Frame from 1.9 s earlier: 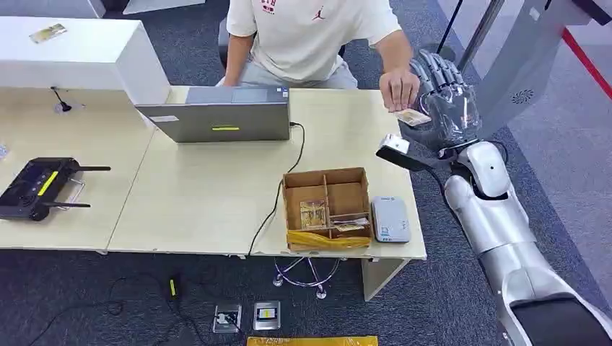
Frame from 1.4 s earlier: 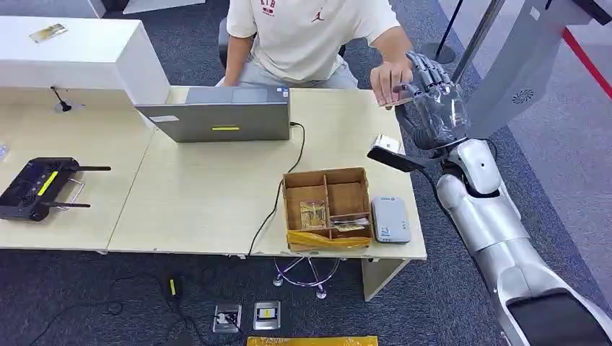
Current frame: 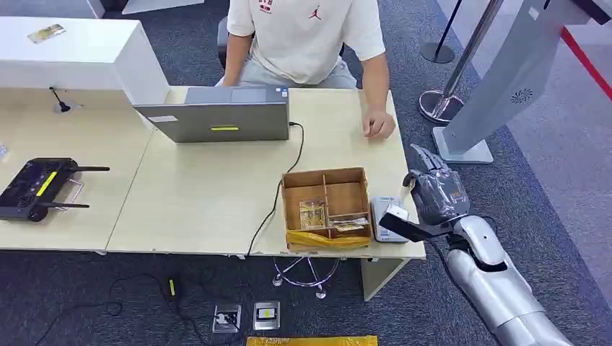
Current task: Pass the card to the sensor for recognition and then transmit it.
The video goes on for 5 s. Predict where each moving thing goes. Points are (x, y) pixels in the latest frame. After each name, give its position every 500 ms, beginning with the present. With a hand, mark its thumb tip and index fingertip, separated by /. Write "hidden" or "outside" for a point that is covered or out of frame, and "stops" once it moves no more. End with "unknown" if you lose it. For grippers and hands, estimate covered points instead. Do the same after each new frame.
pale gold card: (405, 194) (397, 201) (394, 212) (393, 216) (390, 183) (387, 149) (376, 142) (365, 134) (354, 127) (348, 123) (348, 123)
robot hand: (408, 187)/(404, 183) (401, 194)/(396, 190) (395, 208)/(390, 205) (394, 212)/(389, 208) (392, 179)/(387, 175) (390, 145)/(384, 141) (386, 149)/(383, 129) (381, 152)/(382, 116) (377, 156)/(381, 103) (361, 167)/(377, 114) (371, 190)/(385, 134)
human hand on the right: (365, 133)/(371, 135) (364, 133)/(370, 136) (363, 134)/(369, 137) (363, 136)/(368, 139) (364, 114)/(371, 125) (365, 93)/(373, 112) (363, 101)/(369, 115) (360, 109)/(365, 119) (358, 117)/(361, 122) (361, 128)/(367, 136) (366, 129)/(372, 133)

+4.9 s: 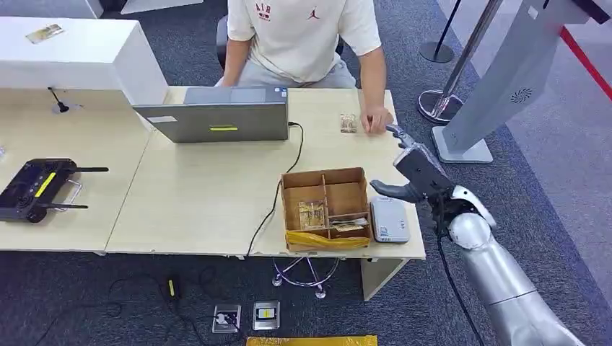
shiny gold card: (349, 226) (349, 226) (349, 226) (349, 226) (349, 226) (349, 226) (349, 226) (349, 224) (348, 220) (352, 209) (365, 162)
robot hand: (371, 183)/(387, 127) (369, 220)/(377, 162) (367, 227)/(374, 169) (363, 229)/(370, 178) (359, 232)/(365, 186) (345, 238)/(347, 185) (341, 241)/(339, 188) (344, 238)/(340, 197) (349, 223)/(344, 217) (354, 213)/(348, 207) (369, 167)/(361, 158)
human hand on the right: (366, 129)/(372, 133) (367, 129)/(373, 132) (367, 129)/(373, 132) (368, 130)/(373, 132) (369, 130)/(374, 133) (370, 130)/(375, 133) (370, 130)/(375, 133) (370, 130)/(375, 133) (371, 129)/(375, 132) (373, 121)/(374, 127) (357, 106)/(361, 119)

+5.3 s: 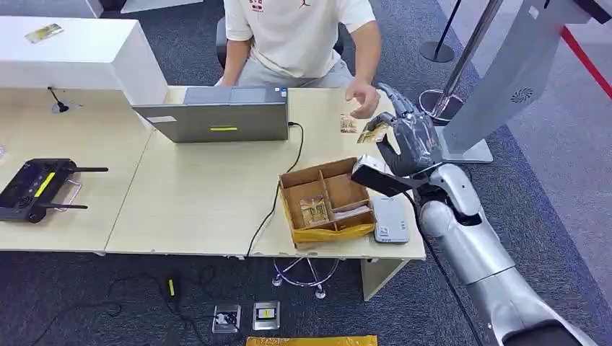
shiny gold card: (373, 134) (363, 112) (361, 110) (373, 113) (371, 143) (356, 194) (349, 216) stops
robot hand: (379, 139)/(368, 129) (370, 117)/(361, 105) (364, 118)/(361, 97) (368, 124)/(378, 80) outside outside outside outside outside outside outside
human hand on the right: (348, 98)/(353, 115) (349, 96)/(356, 100) (352, 103)/(360, 100) (366, 107)/(375, 107) (371, 136)/(375, 144) (367, 185)/(360, 201) (356, 206)/(345, 229) (351, 206)/(354, 230) (358, 187)/(371, 207) (366, 157)/(383, 171) (374, 127)/(395, 135)
human hand on the left: (235, 95)/(227, 100) (235, 95)/(227, 100) (235, 95)/(227, 100) (235, 95)/(227, 100) (234, 95)/(226, 100) (233, 95)/(224, 100) (232, 95)/(224, 100) (232, 95)/(224, 100) (236, 91)/(227, 96) (242, 84)/(232, 90) (247, 77)/(237, 84)

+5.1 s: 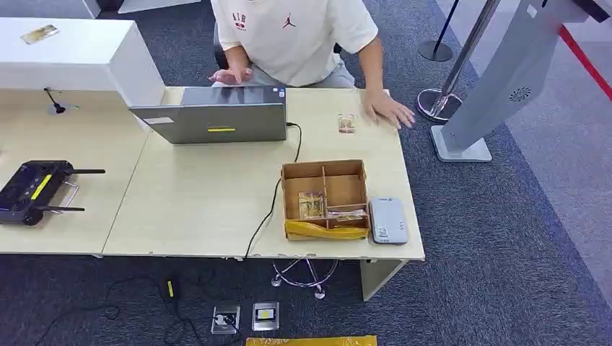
human hand on the left: (249, 75)/(238, 82) outside outside outside outside outside outside (285, 2)/(288, 5) (288, 3)/(290, 9) (285, 1)/(287, 7) (257, 42)/(251, 47)

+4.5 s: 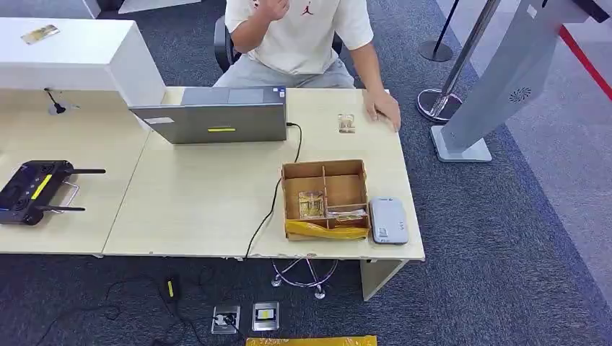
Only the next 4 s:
human hand on the left: (285, 1)/(287, 7) (257, 42)/(251, 47) (229, 82)/(214, 87) (231, 89)/(218, 94) stops

